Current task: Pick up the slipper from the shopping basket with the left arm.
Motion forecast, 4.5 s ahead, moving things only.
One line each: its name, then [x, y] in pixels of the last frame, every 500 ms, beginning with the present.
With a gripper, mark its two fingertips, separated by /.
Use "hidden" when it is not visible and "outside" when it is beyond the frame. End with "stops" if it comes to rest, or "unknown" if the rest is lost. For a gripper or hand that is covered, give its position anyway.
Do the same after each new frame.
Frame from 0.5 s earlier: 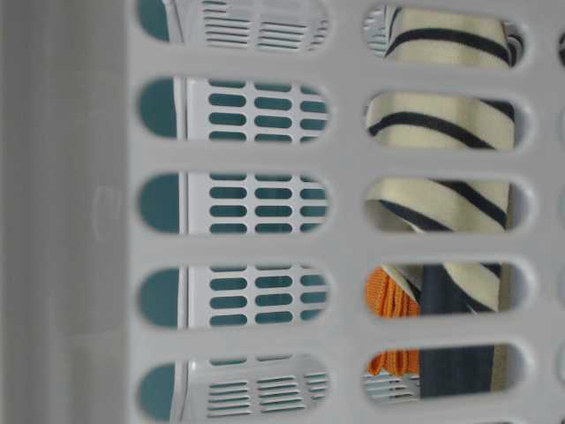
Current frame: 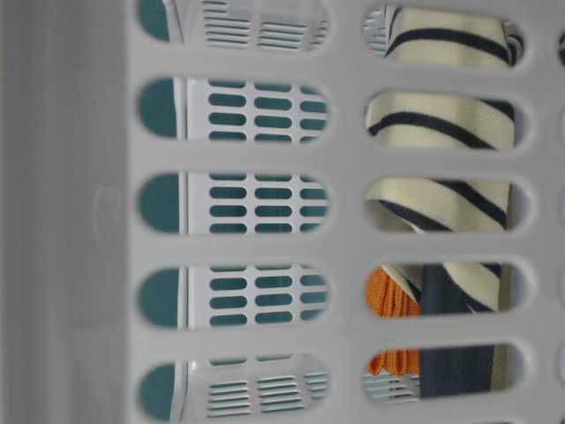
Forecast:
cream and navy striped slipper: [454, 205] [454, 205] [454, 205] [454, 205] [455, 206] [306, 204] [160, 204] [131, 206] stops
black robot gripper: outside outside outside [353, 135]/[350, 168] [403, 145]/[398, 175] [274, 142]/[269, 173] [128, 138]/[123, 170] [99, 139]/[93, 171] stops

